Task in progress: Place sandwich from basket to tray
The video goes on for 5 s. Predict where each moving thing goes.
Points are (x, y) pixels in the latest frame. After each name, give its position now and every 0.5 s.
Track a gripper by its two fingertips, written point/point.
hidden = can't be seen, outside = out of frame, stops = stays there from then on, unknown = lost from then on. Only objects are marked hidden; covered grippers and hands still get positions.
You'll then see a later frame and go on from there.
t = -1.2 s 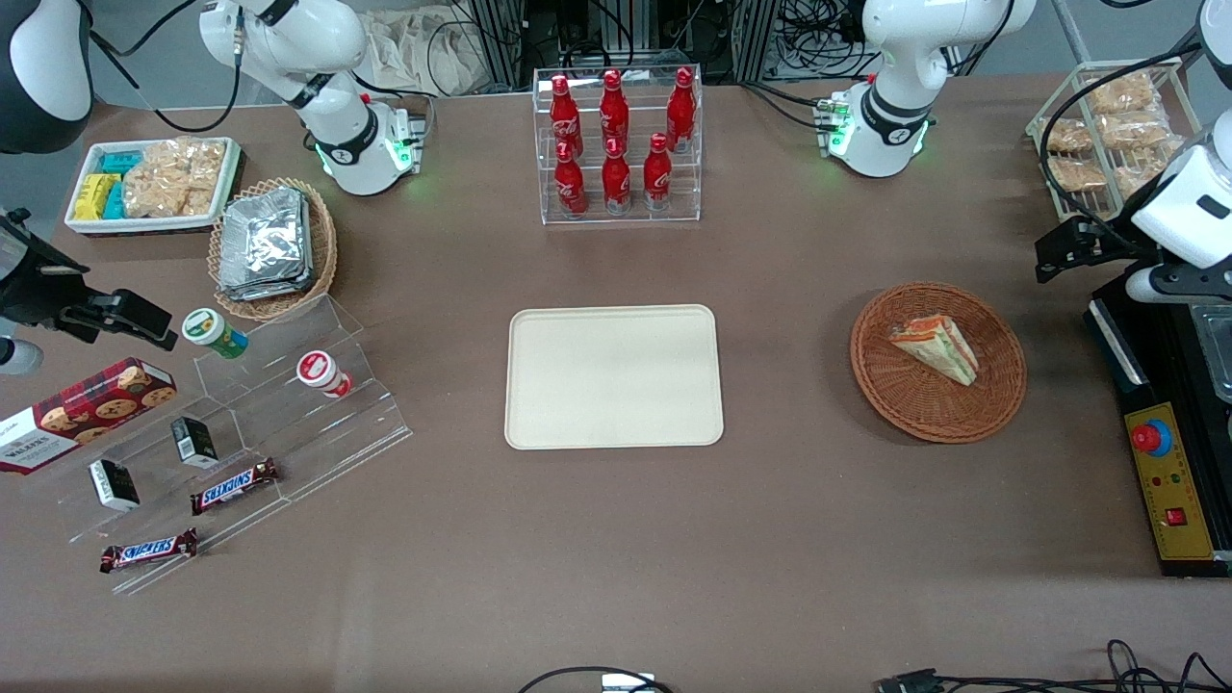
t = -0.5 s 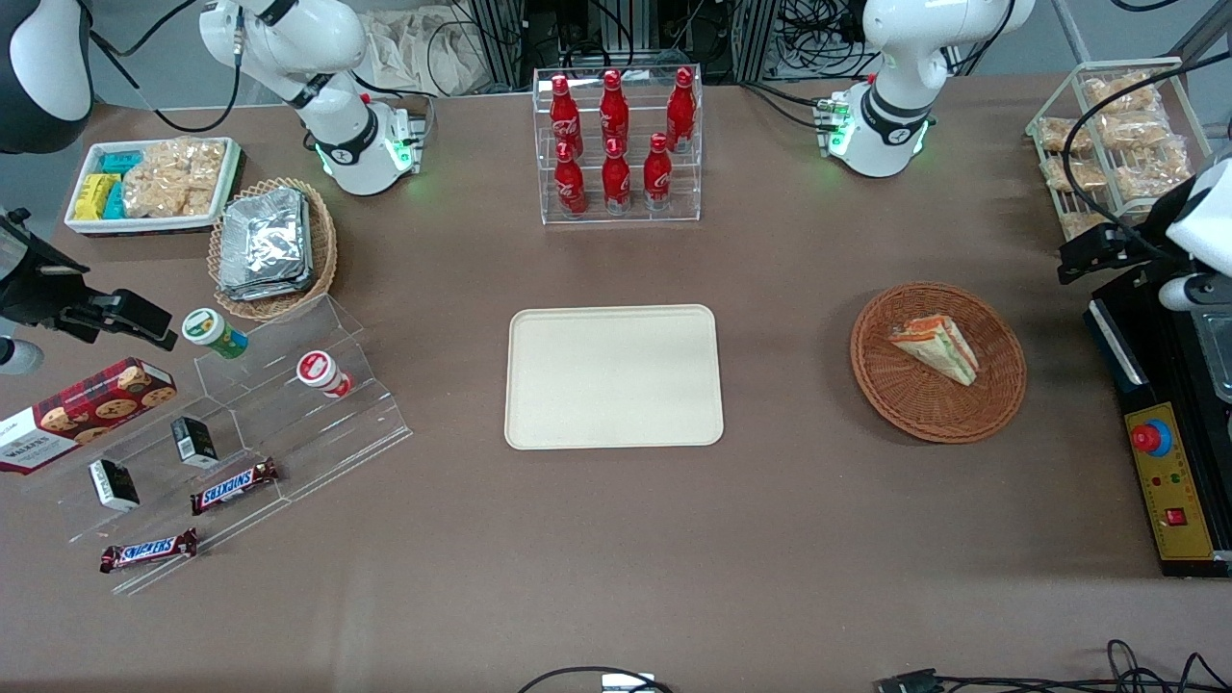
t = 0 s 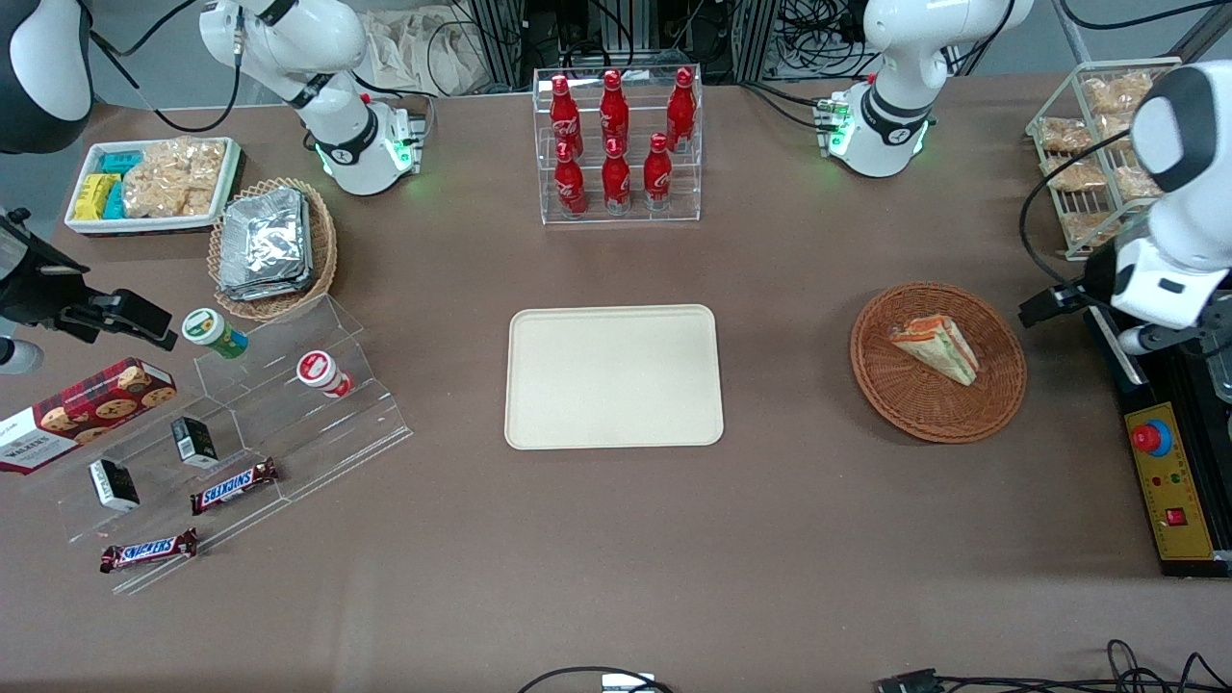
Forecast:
wrapped triangular sandwich: (937, 348) (937, 348) (937, 348) (937, 348) (937, 348) (942, 351) (949, 353) (947, 357) (845, 357) (755, 357) (697, 360)
gripper: (1025, 321)/(1084, 300) (987, 332)/(1027, 299) (961, 350)/(988, 313) (928, 363)/(952, 324) (919, 362)/(942, 324) (920, 354)/(932, 335) (932, 342)/(939, 335) (935, 337)/(945, 333) (836, 333)/(847, 333) (744, 320)/(756, 322) (685, 331)/(696, 333)

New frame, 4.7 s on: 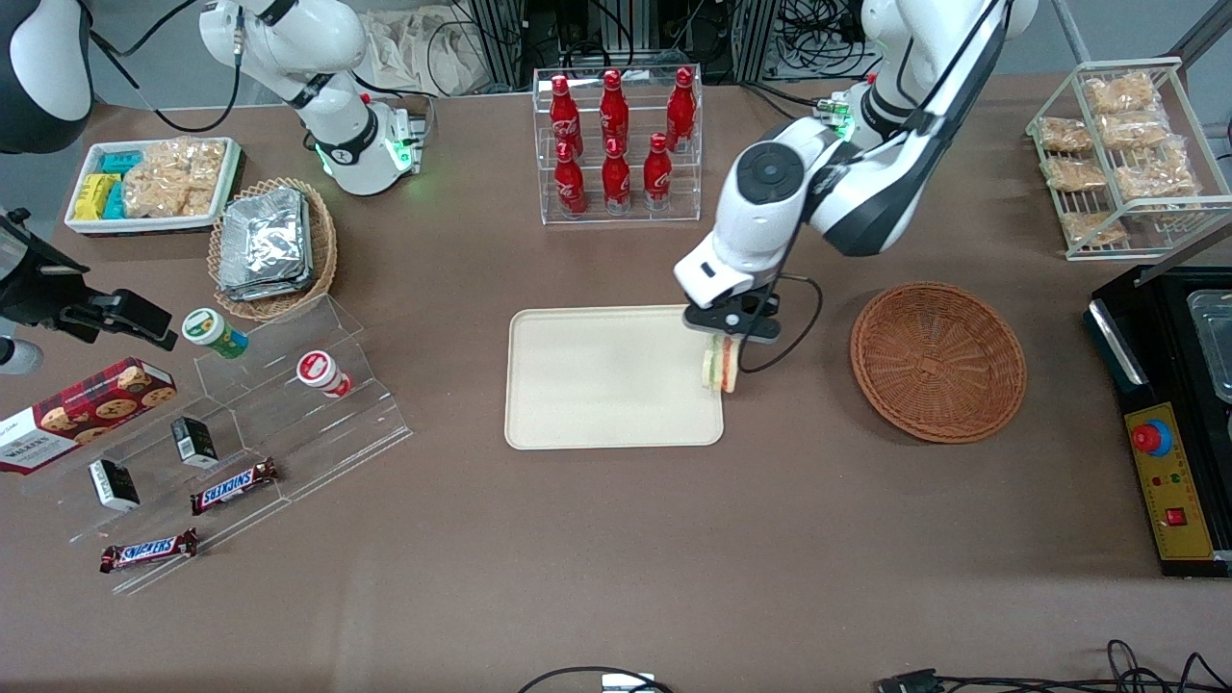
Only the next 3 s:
wrapped triangular sandwich: (722, 358) (679, 362) stops
gripper: (718, 323)/(730, 325) (676, 335)/(686, 337) (671, 333)/(683, 335) (657, 333)/(697, 335) (660, 364)/(713, 355) (748, 424)/(802, 398) (841, 438)/(893, 402)

